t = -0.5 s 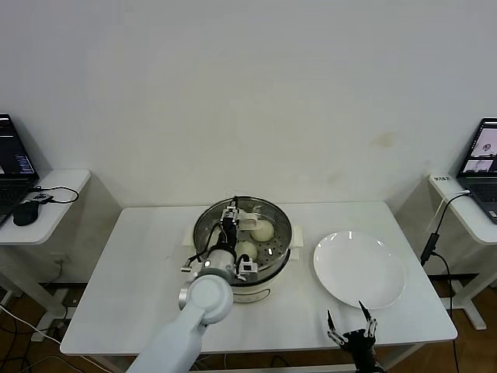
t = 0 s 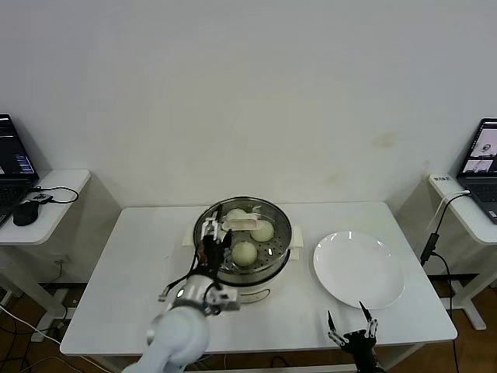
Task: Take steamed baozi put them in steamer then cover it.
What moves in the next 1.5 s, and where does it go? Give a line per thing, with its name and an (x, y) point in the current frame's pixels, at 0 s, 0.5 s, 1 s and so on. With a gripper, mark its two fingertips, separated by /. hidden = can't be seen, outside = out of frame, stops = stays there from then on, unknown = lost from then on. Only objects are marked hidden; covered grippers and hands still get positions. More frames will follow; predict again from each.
left gripper: (221, 204)/(231, 229) (172, 250)/(205, 269) (147, 288)/(183, 293) (131, 310)/(169, 307)
right gripper: (328, 310)/(359, 301) (328, 315)/(360, 305) (324, 320)/(356, 309) (322, 322)/(353, 312)

